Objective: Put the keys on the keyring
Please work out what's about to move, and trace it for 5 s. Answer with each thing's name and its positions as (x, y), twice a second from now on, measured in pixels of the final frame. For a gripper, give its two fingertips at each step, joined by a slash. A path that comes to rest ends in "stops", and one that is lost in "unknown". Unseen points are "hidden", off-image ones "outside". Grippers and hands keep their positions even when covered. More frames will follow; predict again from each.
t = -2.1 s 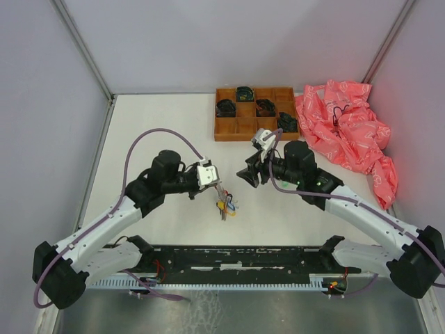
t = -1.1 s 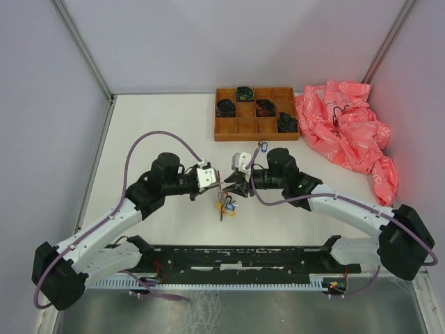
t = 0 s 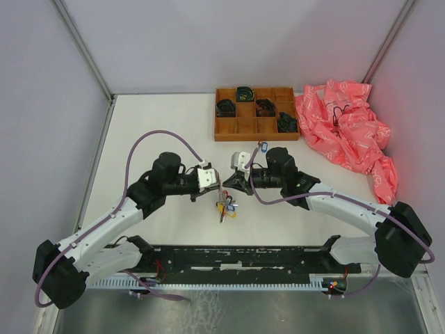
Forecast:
keyring with colorful tagged keys: (225, 202) (225, 202) (225, 202) (225, 202) (223, 200) (219, 195) stops
key with green tag: hidden hidden hidden hidden hidden (283, 182) (281, 181) (275, 176) (265, 190) (259, 194) (260, 194)
robot's left gripper: (220, 187)/(220, 187) (220, 187)/(220, 187) (221, 187)/(221, 187) (220, 185)/(220, 185) (214, 179)/(214, 179) (209, 173)/(209, 173) stops
robot's right gripper: (222, 185)/(222, 185) (223, 185)/(223, 185) (223, 185)/(223, 185) (223, 188)/(224, 182) (247, 175)/(256, 168) (281, 173)/(292, 173) (281, 181)/(284, 182) (273, 171)/(273, 171) (263, 190)/(263, 190) (258, 192)/(261, 191) (254, 188)/(261, 185)

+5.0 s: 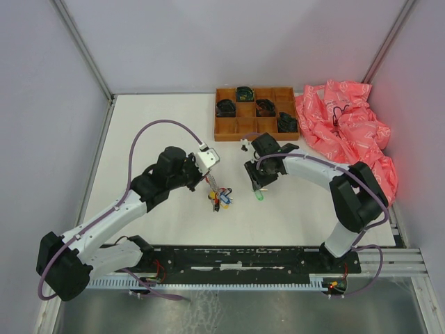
robot's right gripper: (254, 189)/(261, 185) (253, 187)/(258, 184) (251, 189)/(255, 187) (253, 188)/(254, 187) (254, 184)/(254, 184) (250, 180)/(253, 179) (258, 180)/(264, 179) (254, 183)/(259, 183) (255, 184)/(258, 185) stops

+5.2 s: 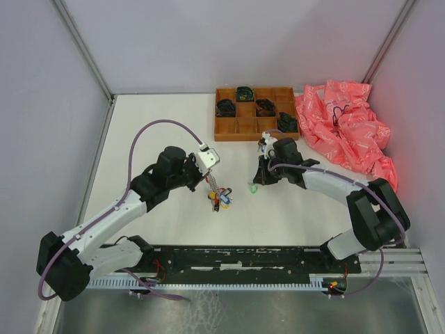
key with green tag: (254, 187) (246, 186) (243, 186) hidden hidden hidden hidden hidden hidden hidden hidden
robot's left gripper: (208, 173)/(208, 173) (215, 182)/(215, 182) (220, 186)/(220, 186) stops
robot's right gripper: (254, 181)/(254, 181) (245, 181)/(245, 181) (241, 183)/(241, 183) (232, 194)/(232, 194) (229, 190)/(229, 190) stops

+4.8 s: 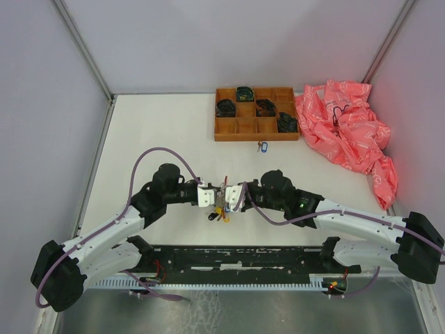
key with green tag: hidden hidden hidden hidden hidden (244, 192) (248, 193) (251, 194) stops
robot's right gripper: (227, 190)/(227, 190) (226, 189)/(226, 189) (223, 190)/(223, 190) (227, 187)/(227, 187) (236, 186)/(236, 186) (251, 184)/(251, 184) (255, 188)/(255, 188) (249, 186)/(250, 185) (247, 187)/(252, 185) (247, 189)/(252, 188) (246, 188)/(248, 187)

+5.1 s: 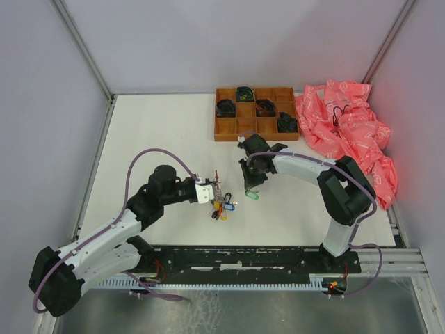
key with green tag: (252, 195) (252, 195) (250, 196) (245, 200) (253, 196) (255, 195) (256, 195) (258, 195) hidden (261, 199) (259, 197)

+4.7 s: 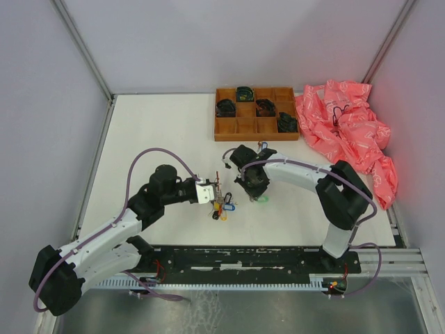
key with green tag: (261, 199) (258, 196) (258, 194) (258, 194) (256, 193) (249, 191) (239, 195) hidden hidden hidden hidden
robot's left gripper: (217, 184)/(217, 184) (217, 185)/(217, 185) (217, 185)/(217, 185) (217, 185)/(217, 185) (217, 185)/(217, 185) (218, 186)/(218, 186) (220, 190)/(220, 190) stops
robot's right gripper: (256, 198)/(256, 198) (251, 192)/(252, 192) (251, 193)/(252, 192) (252, 195)/(253, 194) (254, 193)/(254, 193) (252, 186)/(252, 186) (239, 188)/(239, 188) (231, 193)/(231, 193) stops

